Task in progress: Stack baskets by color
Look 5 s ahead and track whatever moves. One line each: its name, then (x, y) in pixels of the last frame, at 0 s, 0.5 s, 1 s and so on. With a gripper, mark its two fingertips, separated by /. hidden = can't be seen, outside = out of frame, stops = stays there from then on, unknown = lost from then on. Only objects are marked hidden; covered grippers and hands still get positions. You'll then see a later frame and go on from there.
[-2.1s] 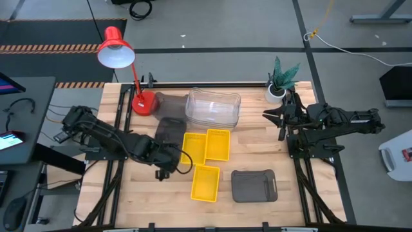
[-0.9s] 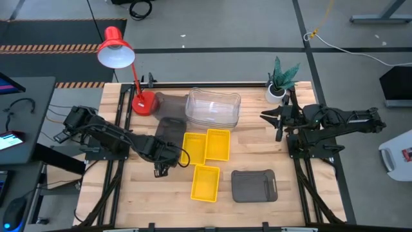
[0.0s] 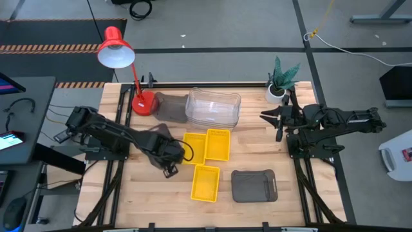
dark gray plastic lid: (159, 146) (160, 131) (164, 108) (167, 104) (168, 106) (169, 108) (167, 113) (165, 119) (162, 121) (160, 123) (159, 124)
translucent gray plastic lid: (172, 107) (172, 107) (172, 107) (172, 107) (171, 108) (170, 109) (168, 114) (165, 119) (162, 121) (160, 123) (159, 124)
robot's left gripper: (169, 162)/(169, 162) (177, 142)/(177, 142) (176, 113)/(176, 113) (177, 106)/(178, 106) (179, 102)/(179, 102) (182, 105)/(183, 105) (177, 114)/(178, 114) (177, 121)/(181, 123) (171, 125)/(176, 127) (171, 134)/(172, 134) (170, 130)/(173, 132)
robot's right gripper: (260, 116)/(260, 113) (259, 118)/(260, 115) (259, 121)/(259, 118) (259, 122)/(259, 119) (259, 122)/(259, 119) (259, 125)/(259, 122) stops

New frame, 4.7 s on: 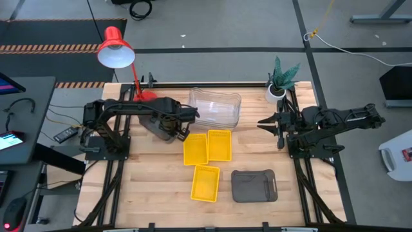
dark gray plastic lid: (159, 124) (159, 124) (160, 124) (159, 126) (157, 135) (154, 146) stops
translucent gray plastic lid: (159, 124) (159, 124) (160, 124) (159, 126) (157, 136) (154, 147) stops
robot's left gripper: (170, 132)/(172, 133) (170, 133)/(173, 136) (166, 130)/(171, 135) (162, 138)/(165, 141) (156, 153)/(156, 158) (146, 163)/(146, 168) (160, 155)/(161, 160) (190, 179)/(191, 185) (193, 191)/(194, 197) (199, 199)/(199, 206) (202, 195)/(202, 206)
robot's right gripper: (257, 126)/(257, 122) (257, 126)/(257, 122) (257, 126)/(257, 122) (257, 126)/(257, 122) (256, 126)/(256, 122) (256, 126)/(256, 123) (256, 128)/(256, 125) (253, 130)/(253, 126) (249, 126)/(249, 123) (245, 126)/(245, 123) (245, 127)/(245, 123)

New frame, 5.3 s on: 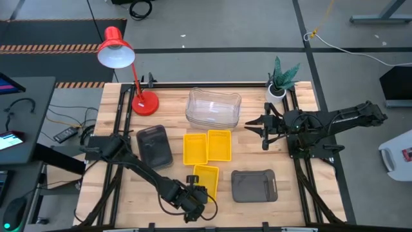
yellow basket: (205, 184) (203, 188) (198, 184) (194, 177) (195, 161) (195, 150) (195, 146) stops
robot's left gripper: (201, 196)/(201, 203) (197, 208)/(197, 208) (193, 199)/(193, 200) (191, 196)/(191, 196) (193, 178)/(193, 178) (194, 166)/(194, 166) (196, 160)/(196, 161) (193, 160)/(193, 165) (215, 154)/(216, 161) (223, 157)/(223, 163) (221, 161)/(221, 164)
robot's right gripper: (245, 127)/(245, 123) (245, 127)/(245, 123) (245, 127)/(245, 123) (245, 127)/(245, 124) (244, 128)/(245, 125) (244, 130)/(244, 127) (245, 133)/(245, 130) stops

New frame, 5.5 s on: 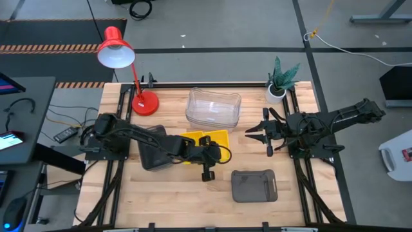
translucent gray plastic lid: (254, 186) (254, 186) (254, 186) (254, 186) (254, 186) (254, 186) (254, 186) (254, 186) (254, 185) (248, 181) (239, 178)
yellow basket: (217, 146) (196, 146) (194, 148) (191, 151) stops
robot's left gripper: (220, 161)/(220, 162) (202, 161)/(202, 161) (197, 163)/(197, 163) (196, 165)/(197, 169) (216, 172)/(216, 180) (232, 178)/(230, 185) (239, 180)/(236, 186) (236, 184)/(232, 189) (235, 185)/(232, 189) (231, 188)/(230, 190) (227, 197)/(227, 197)
robot's right gripper: (245, 136)/(245, 132) (245, 136)/(245, 132) (245, 137)/(245, 133) (245, 137)/(245, 133) (245, 139)/(245, 136) (251, 150)/(250, 147) (255, 157)/(255, 154) (256, 153)/(255, 151) (255, 152)/(255, 149) (255, 152)/(255, 149) (261, 143)/(260, 140)

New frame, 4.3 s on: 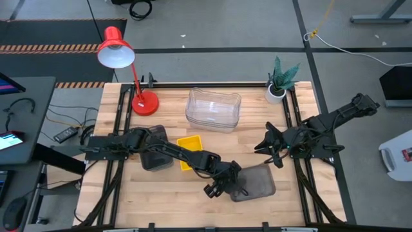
translucent gray plastic lid: (252, 183) (243, 177) (233, 179) (220, 169) (207, 159) (197, 151) (188, 144) (164, 138) (148, 145) (147, 146) (149, 148)
robot's left gripper: (233, 185)/(229, 189) (228, 195)/(228, 195) (222, 197)/(222, 197) (213, 192)/(213, 192) (203, 180)/(203, 180) (197, 175)/(197, 175) (192, 168)/(192, 168) (171, 159)/(171, 159) (159, 166)/(159, 166) (157, 165)/(157, 165) (157, 173)/(157, 173)
robot's right gripper: (255, 152)/(255, 149) (258, 148)/(257, 145) (264, 135)/(264, 132) (265, 135)/(264, 132) (265, 136)/(264, 132) (265, 137)/(264, 134) (265, 139)/(265, 136) (264, 124)/(264, 120) (266, 110)/(267, 106) (259, 105)/(261, 102) (255, 104)/(257, 101)

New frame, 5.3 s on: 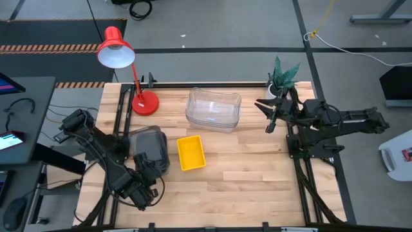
translucent gray plastic lid: (149, 150) (149, 150) (149, 150) (149, 150) (149, 150) (150, 153) (151, 156) stops
robot's left gripper: (156, 171)/(158, 175) (156, 171)/(158, 178) (160, 165)/(164, 173) (165, 164)/(169, 172) (157, 170)/(159, 176) (154, 177)/(154, 178) (152, 181)/(152, 181) (153, 182)/(153, 182) (152, 181)/(152, 181) (154, 178)/(155, 181) (155, 172)/(156, 179)
robot's right gripper: (255, 103)/(256, 100) (250, 102)/(251, 98) (244, 102)/(245, 99) (242, 105)/(243, 102) (241, 107)/(241, 104) (241, 104)/(241, 101) (241, 101)/(242, 98) (238, 99)/(239, 96) stops

